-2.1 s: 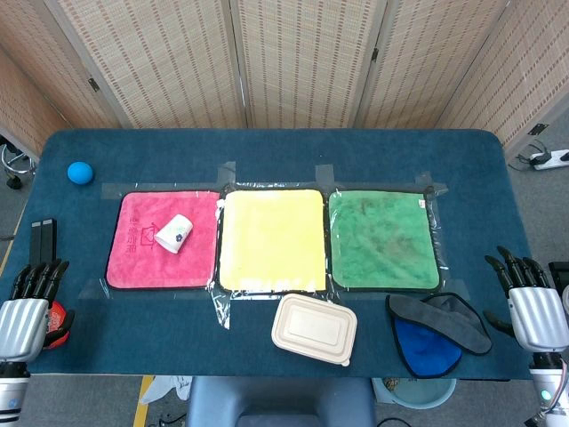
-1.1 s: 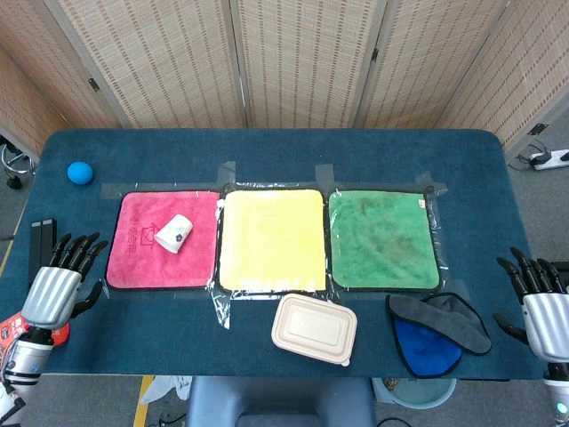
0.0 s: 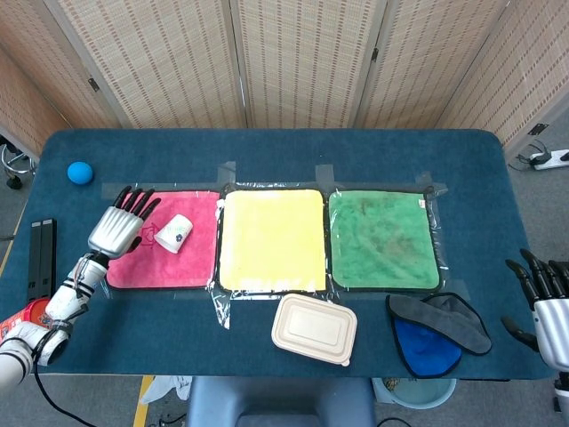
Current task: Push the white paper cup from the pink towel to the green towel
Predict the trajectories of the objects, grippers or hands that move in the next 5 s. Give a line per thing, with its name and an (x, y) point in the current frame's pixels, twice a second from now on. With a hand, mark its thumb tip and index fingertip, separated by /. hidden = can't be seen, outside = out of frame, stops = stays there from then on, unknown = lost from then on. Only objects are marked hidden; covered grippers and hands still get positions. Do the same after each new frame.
white paper cup: (174, 234) (174, 234) (174, 234) (185, 237) (220, 244) (230, 246) (228, 246) (253, 248) (268, 245) (275, 243) (275, 244)
left hand: (140, 238)/(160, 199) (144, 233)/(166, 195) (150, 234)/(171, 196) (178, 237)/(198, 201) (219, 242)/(242, 208) (229, 245)/(251, 212) (227, 247)/(245, 214) (253, 247)/(277, 215) (262, 241)/(287, 205) (250, 243)/(269, 211) (266, 246)/(286, 214)
right hand: (501, 318)/(506, 260) (501, 317)/(505, 259) (503, 318)/(507, 260) (507, 320)/(512, 262) (513, 323)/(520, 265) (517, 325)/(525, 267) (521, 326)/(531, 268) (526, 329)/(538, 271) (526, 328)/(537, 271) (527, 330)/(539, 272) (534, 333)/(546, 275)

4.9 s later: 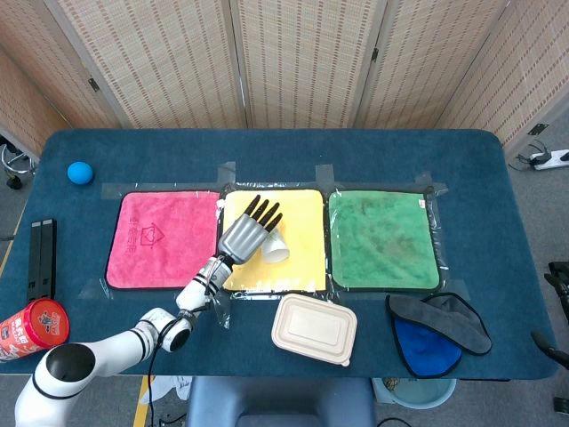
white paper cup: (273, 244) (284, 247) (296, 247) (295, 247) (295, 247) (295, 247) hidden hidden hidden (328, 238) hidden
left hand: (261, 246)/(282, 213) (283, 247)/(305, 217) (296, 241)/(319, 208) (233, 226)/(255, 186) (181, 231)/(196, 187) (158, 241)/(171, 195) (148, 247)/(162, 202) (147, 251)/(160, 206) (150, 250)/(165, 205) (154, 248)/(167, 204) (149, 250)/(162, 206)
right hand: (533, 333)/(544, 274) (540, 335)/(553, 278) (536, 333)/(549, 274) (475, 313)/(465, 259) (376, 289)/(341, 253) (307, 267)/(274, 248) (291, 268)/(264, 255) (286, 265)/(267, 258) (306, 264)/(289, 254) (336, 254)/(326, 245) (324, 254)/(306, 237)

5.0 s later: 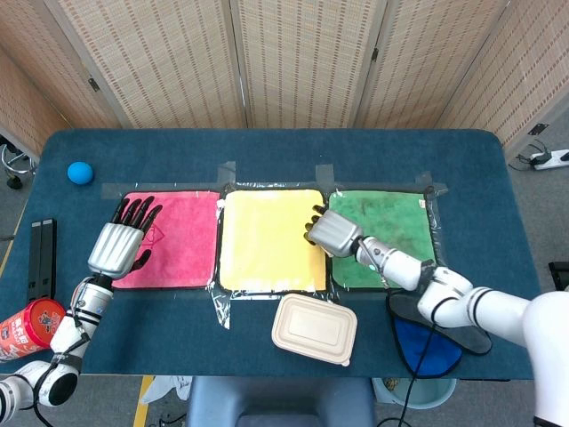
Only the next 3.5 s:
white paper cup: hidden hidden (349, 245) (375, 249) (393, 243) (402, 238) (397, 243) (397, 243)
left hand: (149, 250)/(162, 206) (146, 252)/(158, 207) (147, 251)/(160, 207) (150, 251)/(162, 206) (149, 248)/(161, 204) (138, 246)/(146, 200) (113, 254)/(114, 206) (94, 264)/(91, 214)
right hand: (324, 254)/(306, 237) (315, 248)/(297, 237) (342, 251)/(325, 238) (377, 253)/(361, 238) (412, 253)/(393, 234) (448, 250)/(432, 233) (493, 270)/(482, 241) (519, 302)/(514, 248)

